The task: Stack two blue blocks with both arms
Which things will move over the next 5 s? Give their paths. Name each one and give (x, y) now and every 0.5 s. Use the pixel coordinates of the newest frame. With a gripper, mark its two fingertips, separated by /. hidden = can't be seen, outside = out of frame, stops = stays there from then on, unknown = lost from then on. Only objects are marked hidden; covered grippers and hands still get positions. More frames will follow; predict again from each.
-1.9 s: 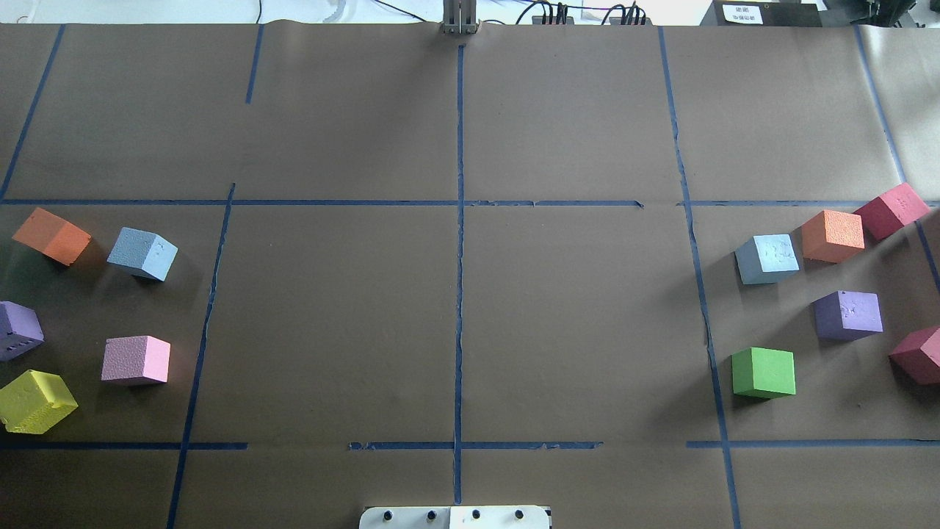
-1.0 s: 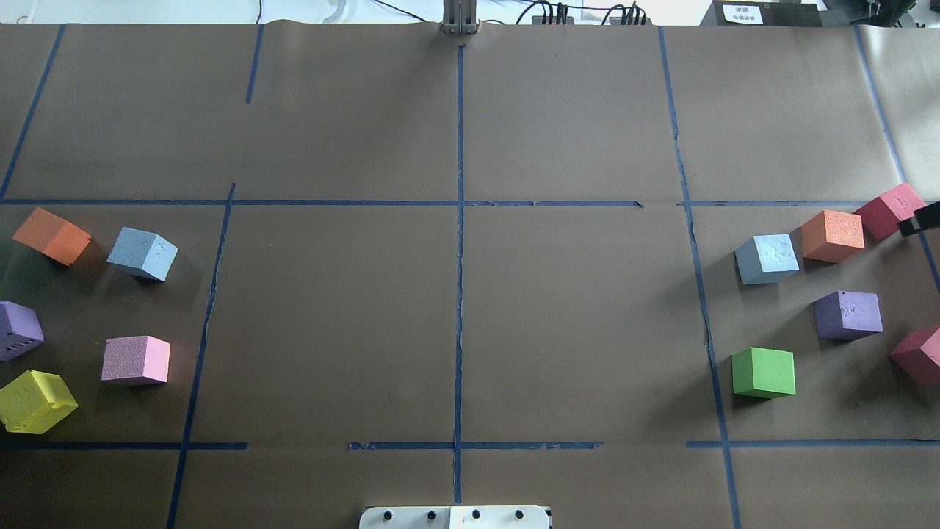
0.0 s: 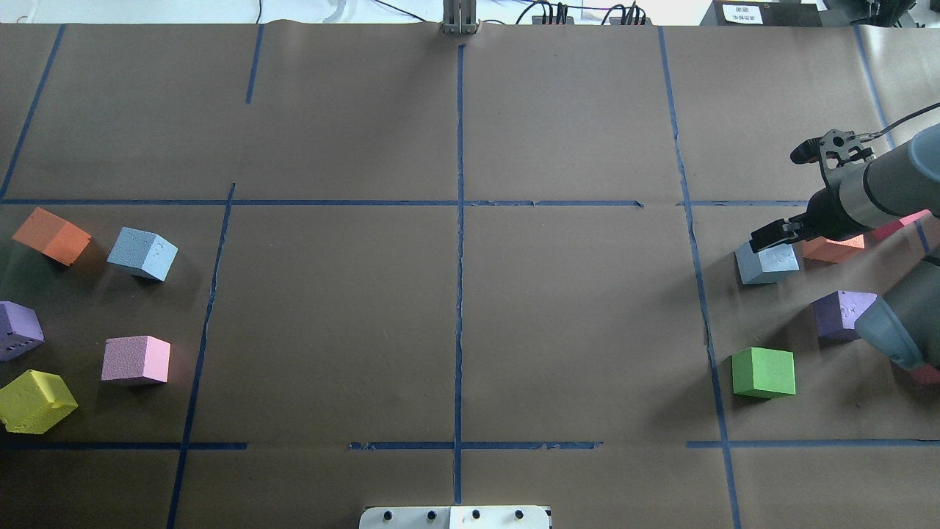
light blue block: (767, 259) (768, 260) (764, 259) (652, 243) (558, 244) (472, 274) (454, 286) stops
robot's left gripper: outside outside outside outside outside outside outside outside outside outside outside/(58, 227)
robot's right gripper: (758, 224)/(807, 212) (752, 245)/(799, 232) (750, 245)/(781, 237) (661, 223)/(690, 218) (493, 241)/(526, 242) (447, 276)/(479, 278) (430, 269)/(475, 272) (454, 209)/(513, 212) (670, 135)/(729, 123) outside outside

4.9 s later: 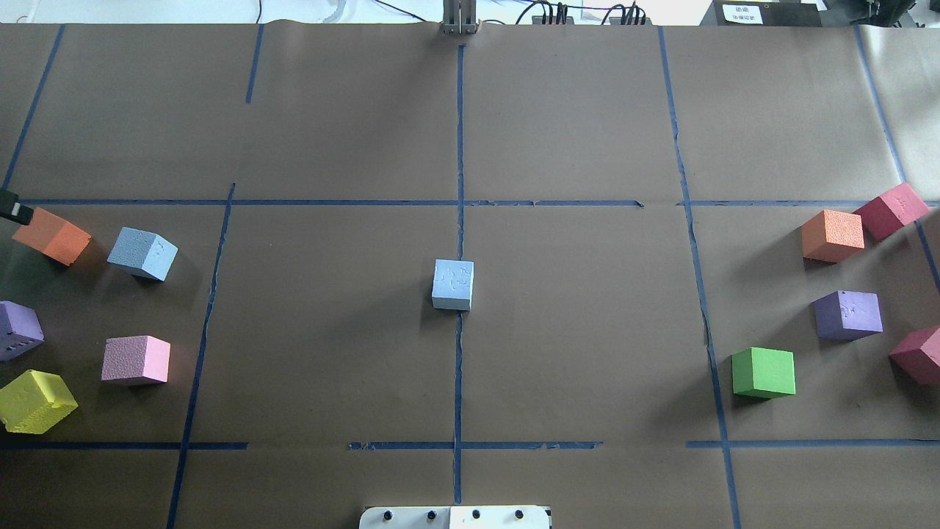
light blue block: (143, 254) (143, 254) (143, 254) (143, 254) (142, 254) (184, 230) (290, 208) (409, 235) (459, 261) (454, 268) (451, 275)
robot's left gripper: outside/(26, 217) (64, 222)/(119, 230) (97, 227)/(148, 238) (116, 239)/(166, 249) (127, 247)/(165, 254) (165, 226)/(197, 230) (291, 195)/(328, 196) (423, 230)/(460, 230) (439, 256)/(475, 257) (431, 260)/(466, 262) (431, 262)/(467, 264)

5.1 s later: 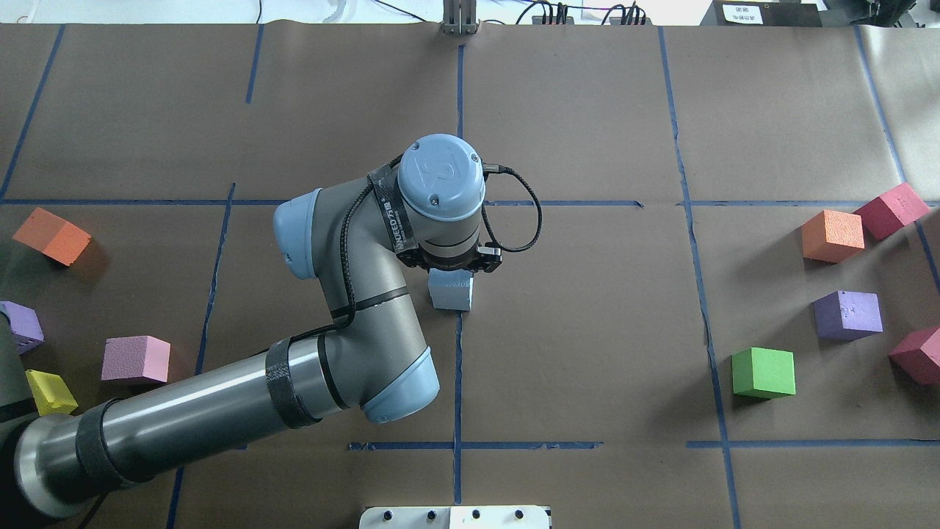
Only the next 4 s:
robot's left gripper: (432, 265)/(468, 268) (434, 272)/(471, 275) (418, 249)/(476, 252) (278, 196)/(340, 206) outside/(55, 169) outside outside outside outside

